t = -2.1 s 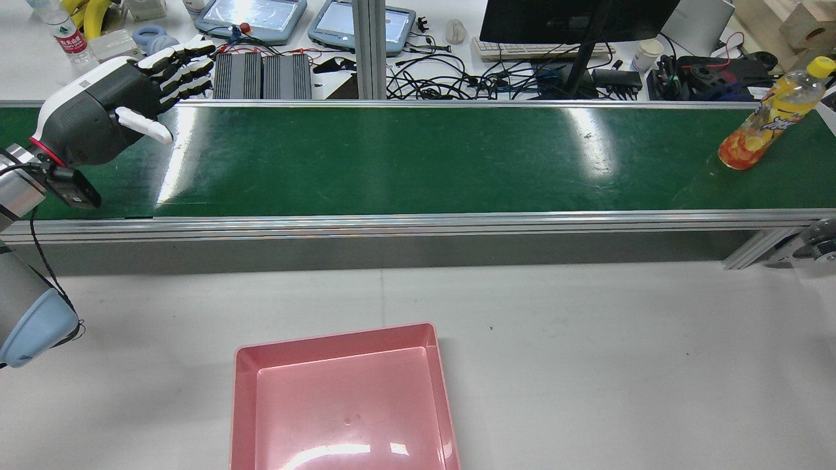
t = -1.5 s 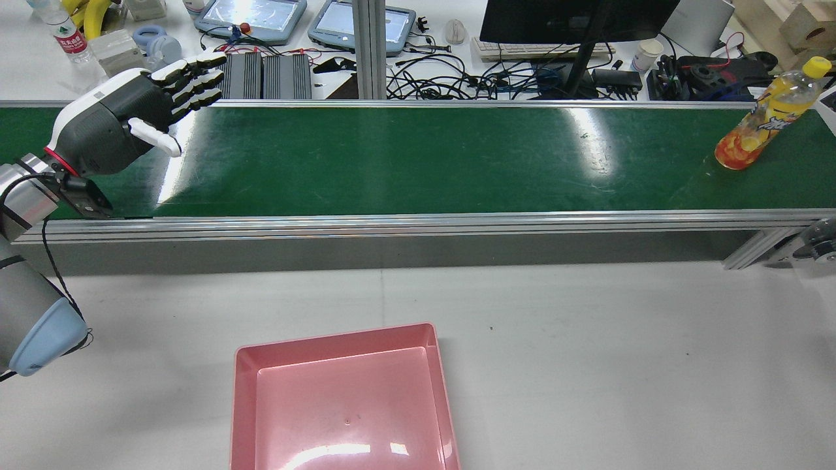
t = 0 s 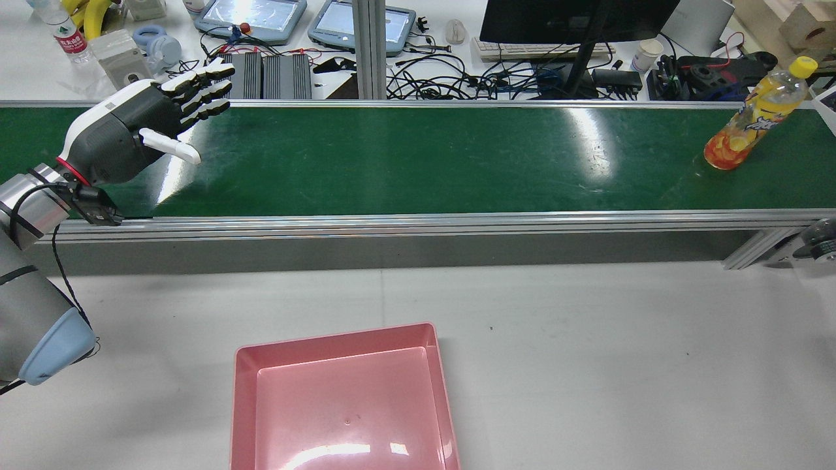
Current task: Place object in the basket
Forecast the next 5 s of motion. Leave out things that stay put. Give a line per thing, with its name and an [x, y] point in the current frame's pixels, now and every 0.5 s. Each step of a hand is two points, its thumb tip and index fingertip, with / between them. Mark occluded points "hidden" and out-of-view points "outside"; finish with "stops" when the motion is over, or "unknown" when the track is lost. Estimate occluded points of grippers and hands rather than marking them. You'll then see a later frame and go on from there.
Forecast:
iced tea bottle with yellow cap: [759, 116] [754, 116] [748, 116] [743, 116] [739, 116] [736, 116] [731, 115] [728, 115] [724, 115] [716, 115] [711, 115]
left hand (black and white robot hand): [200, 161]/[234, 69] [201, 167]/[235, 72] [200, 166]/[234, 70] [200, 162]/[235, 65] [203, 163]/[238, 65] [207, 162]/[242, 64] [212, 160]/[248, 63] [214, 159]/[251, 61] [217, 158]/[253, 60] [216, 157]/[256, 58] [216, 155]/[257, 55]
hand (human hand) on the right: outside outside outside outside [473, 3]/[457, 9] [474, 22]/[459, 23] [468, 32]/[456, 40] stops

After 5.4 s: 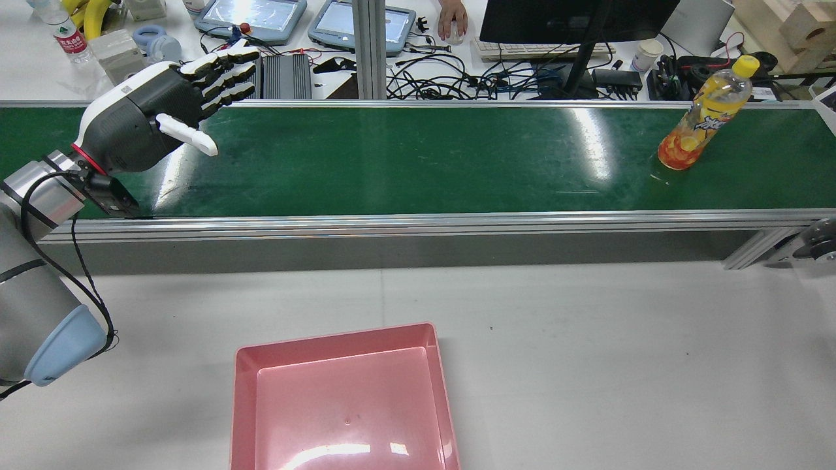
iced tea bottle with yellow cap: [707, 115] [703, 115] [699, 115] [696, 115] [692, 115] [686, 115] [681, 115] [677, 115] [672, 115] [668, 115] [665, 115]
left hand (black and white robot hand): [216, 153]/[257, 52] [210, 153]/[255, 53] [213, 162]/[257, 64] stops

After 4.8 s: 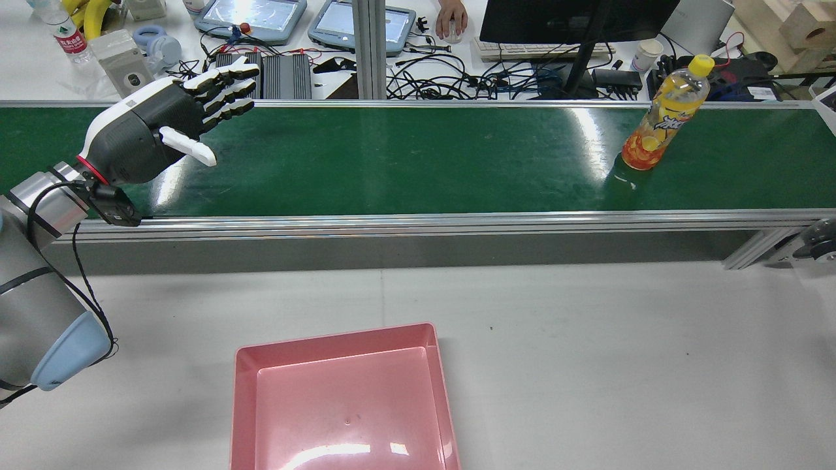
iced tea bottle with yellow cap: [666, 115] [661, 115] [658, 115] [652, 114] [646, 114] [642, 114] [639, 114] [633, 114] [628, 114] [624, 114] [620, 114]

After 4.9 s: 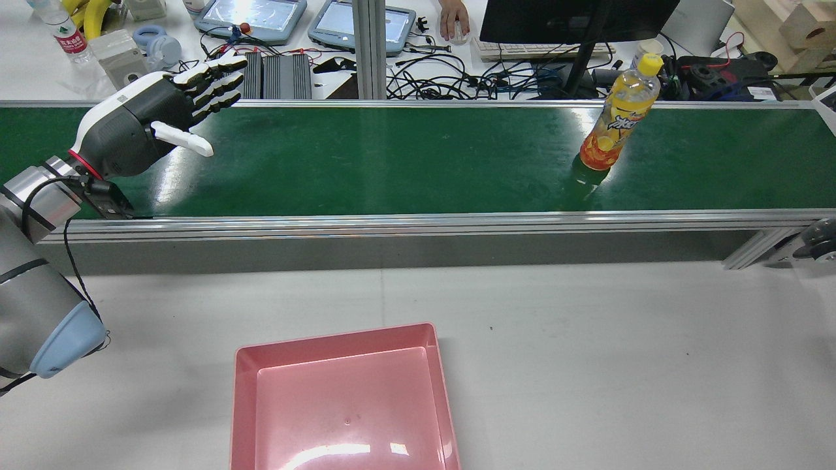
iced tea bottle with yellow cap: [620, 114] [615, 114] [611, 114] [606, 114] [602, 114] [596, 114] [591, 114] [587, 113] [583, 112] [579, 112] [575, 112]

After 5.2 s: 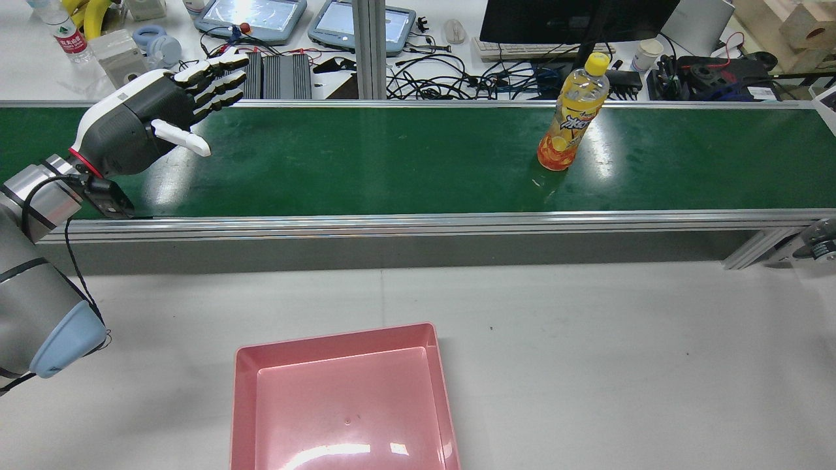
iced tea bottle with yellow cap: [573, 112] [568, 112] [564, 112] [559, 112] [553, 112] [547, 112] [544, 112] [539, 112] [534, 112] [530, 112] [525, 112]

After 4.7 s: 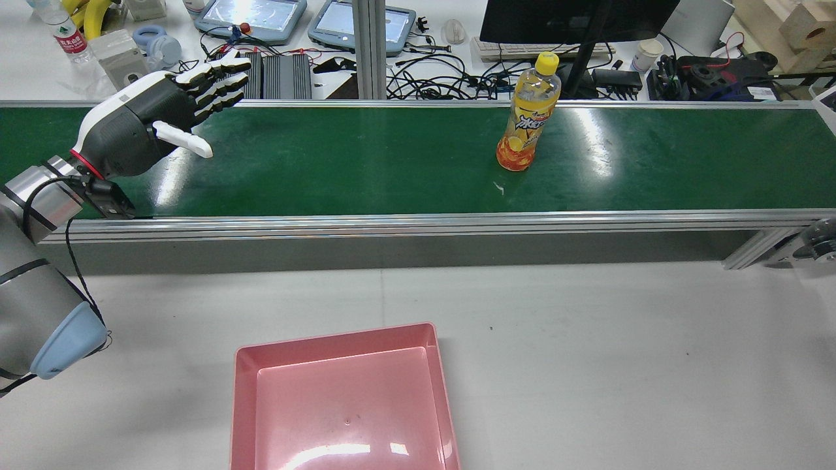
iced tea bottle with yellow cap: [529, 112] [524, 112] [518, 112] [515, 112] [510, 112] [507, 112] [504, 112] [502, 112] [495, 112] [491, 112] [485, 112]

